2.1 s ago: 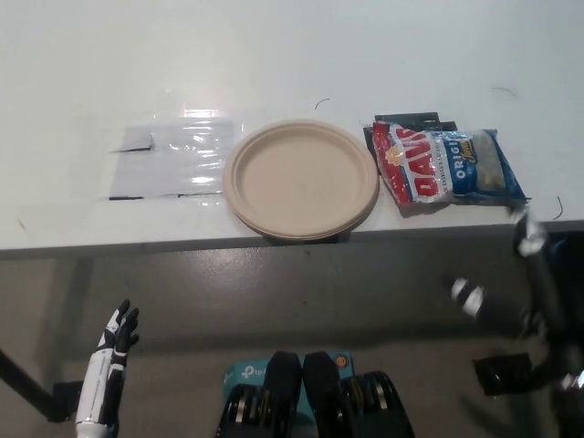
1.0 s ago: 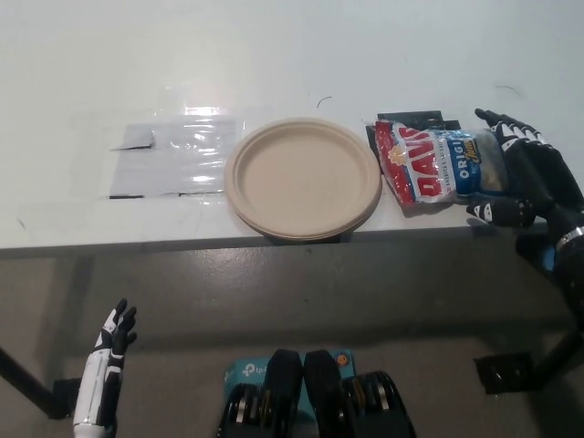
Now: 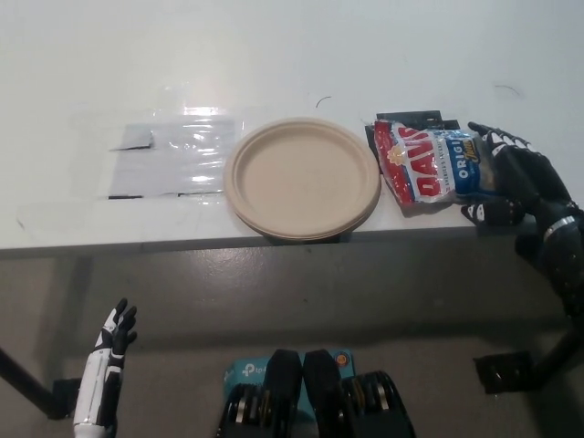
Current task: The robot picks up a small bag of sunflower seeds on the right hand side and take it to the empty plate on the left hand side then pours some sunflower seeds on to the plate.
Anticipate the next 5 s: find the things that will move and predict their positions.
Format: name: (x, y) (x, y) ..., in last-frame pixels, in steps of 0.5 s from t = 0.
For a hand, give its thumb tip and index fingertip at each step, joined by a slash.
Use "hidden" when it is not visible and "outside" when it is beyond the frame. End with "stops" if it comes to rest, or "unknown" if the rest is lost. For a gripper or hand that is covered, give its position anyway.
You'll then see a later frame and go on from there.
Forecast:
red and blue sunflower seed bag: (445, 165) (443, 162) (441, 149) (447, 139) (442, 135) (430, 104) (432, 107) (399, 132) (380, 138) (368, 127) (369, 126)
left robot hand: (125, 322)/(124, 299) (125, 321)/(125, 298) (123, 321)/(122, 297) (116, 319)/(117, 294) (114, 316)/(116, 291) (113, 313)/(115, 287) (112, 311)/(114, 286) (112, 308)/(115, 282) (112, 306)/(115, 280) (113, 303)/(116, 276) (114, 298)/(117, 270)
right robot hand: (462, 211)/(468, 125) (448, 198)/(459, 133) (437, 181)/(457, 130) (447, 158)/(466, 131) (443, 162)/(460, 126) (433, 126)/(443, 89) (434, 129)/(444, 92) (409, 151)/(409, 117) (394, 155)/(386, 123) (387, 141)/(372, 110) (389, 137)/(371, 110)

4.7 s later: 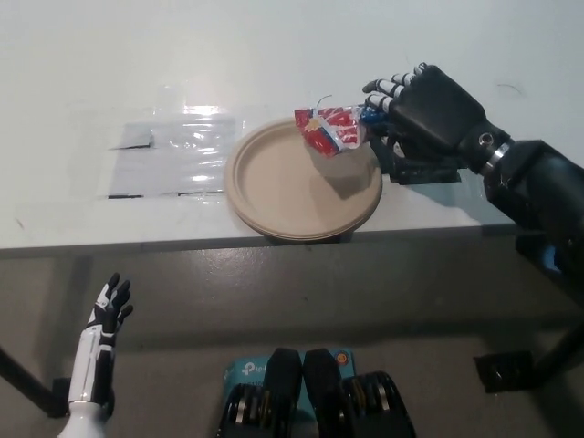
red and blue sunflower seed bag: (363, 121) (372, 130) (372, 132) (371, 128) (371, 118) (368, 109) (361, 103) (374, 130) (381, 137) (393, 126) (408, 125)
gray sunflower seeds: hidden hidden hidden hidden hidden (314, 164) (299, 169) stops
left robot hand: (113, 301)/(117, 274) (114, 297)/(118, 268) (115, 294)/(119, 266) (116, 290)/(120, 262) (116, 287)/(121, 259) (117, 286)/(122, 257) (121, 282)/(125, 253) (121, 283)/(125, 254) (121, 289)/(124, 260) (118, 308)/(122, 279) (111, 320)/(115, 291)
right robot hand: (384, 134)/(367, 104) (391, 140)/(373, 114) (392, 141)/(369, 120) (393, 138)/(366, 118) (393, 129)/(366, 112) (387, 121)/(360, 108) (379, 116)/(354, 97) (386, 144)/(372, 118) (388, 152)/(382, 120) (399, 141)/(400, 108) (410, 143)/(414, 109)

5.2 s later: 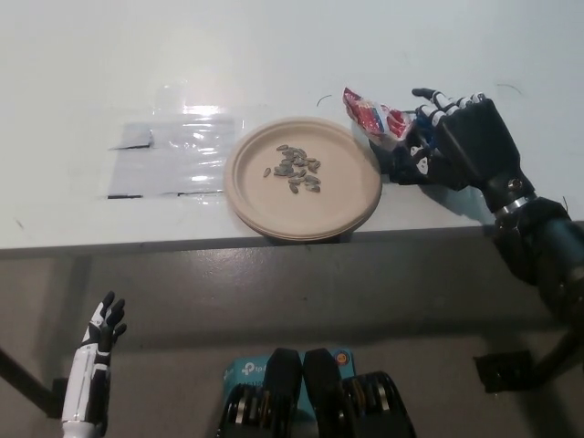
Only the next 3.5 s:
red and blue sunflower seed bag: (412, 129) (431, 128) (434, 139) (435, 144) stops
left robot hand: (108, 321)/(111, 292) (103, 320)/(107, 291) (102, 320)/(107, 291) (102, 320)/(107, 291) (103, 320)/(108, 292) (105, 318)/(108, 289) (113, 304)/(119, 275) (145, 307)/(156, 275)
right robot hand: (412, 147)/(417, 113) (432, 146)/(437, 112) (441, 160)/(438, 90) (427, 176)/(422, 101) (398, 197)/(401, 127) (404, 222)/(410, 130) (405, 246)/(429, 119) (388, 323)/(428, 212)

